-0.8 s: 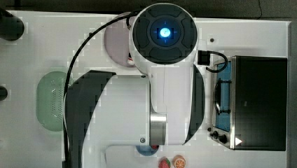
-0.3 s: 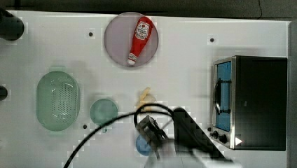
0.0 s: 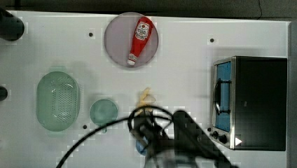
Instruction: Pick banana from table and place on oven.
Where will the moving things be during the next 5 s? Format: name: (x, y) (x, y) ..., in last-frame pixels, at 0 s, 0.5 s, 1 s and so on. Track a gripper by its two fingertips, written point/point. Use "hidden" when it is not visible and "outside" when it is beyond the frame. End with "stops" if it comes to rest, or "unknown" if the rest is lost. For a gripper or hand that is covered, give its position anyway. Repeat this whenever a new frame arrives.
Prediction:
peeled toy banana: (146, 101) hidden hidden hidden hidden hidden (151, 89) (158, 86) (192, 90) (238, 98) (269, 100)
gripper: (176, 150)/(150, 119) (165, 106)/(147, 86) (158, 108)/(143, 92) (155, 110)/(141, 97) (146, 116)/(134, 105) (144, 109)/(139, 104) (146, 106)/(140, 101) (154, 105)/(145, 96) (173, 118)/(163, 107) (239, 116)/(232, 107) (281, 125)/(273, 119)

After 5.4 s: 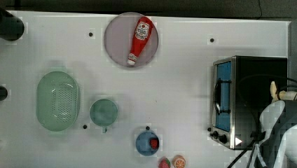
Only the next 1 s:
peeled toy banana: (280, 98) (262, 98) (261, 98)
gripper: (288, 120)/(276, 114) (288, 113)/(264, 101) (278, 117)/(252, 105)

